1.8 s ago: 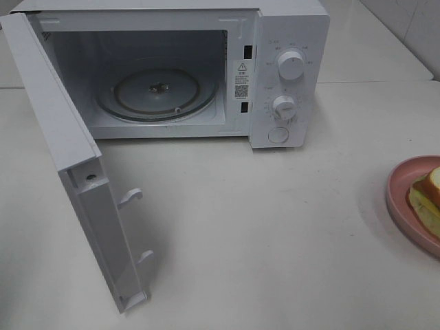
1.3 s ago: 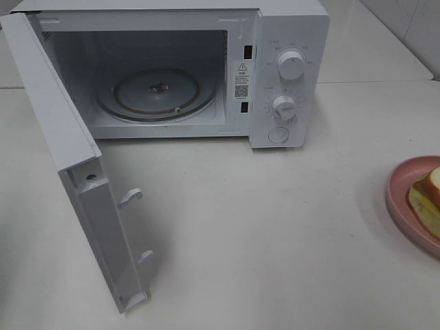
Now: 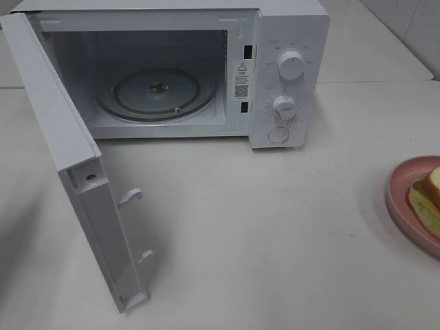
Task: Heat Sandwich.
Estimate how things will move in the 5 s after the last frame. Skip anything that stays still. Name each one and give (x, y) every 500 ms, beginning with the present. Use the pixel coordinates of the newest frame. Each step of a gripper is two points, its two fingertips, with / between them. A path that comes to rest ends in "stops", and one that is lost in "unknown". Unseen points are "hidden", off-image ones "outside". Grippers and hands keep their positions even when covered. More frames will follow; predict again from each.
white microwave door: (73, 157) (87, 149) (113, 133) (136, 110) (141, 91) (142, 85) stops
left gripper: outside outside (70, 96)/(74, 103) (115, 72)/(121, 77) (156, 58)/(163, 62) (190, 57)/(197, 60) (193, 58)/(200, 61) (195, 59)/(204, 62) (197, 93)/(205, 97) (200, 137)/(206, 144) (208, 190)/(203, 202)

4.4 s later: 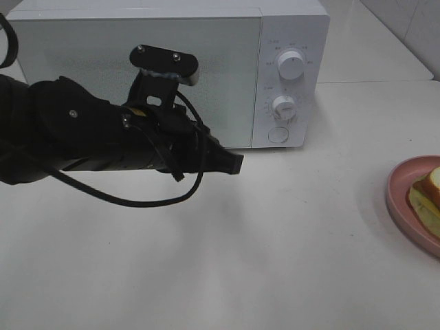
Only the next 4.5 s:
left gripper: (198, 126)/(206, 132) (206, 179)/(204, 190) (126, 172)/(120, 184) outside outside outside outside outside outside outside

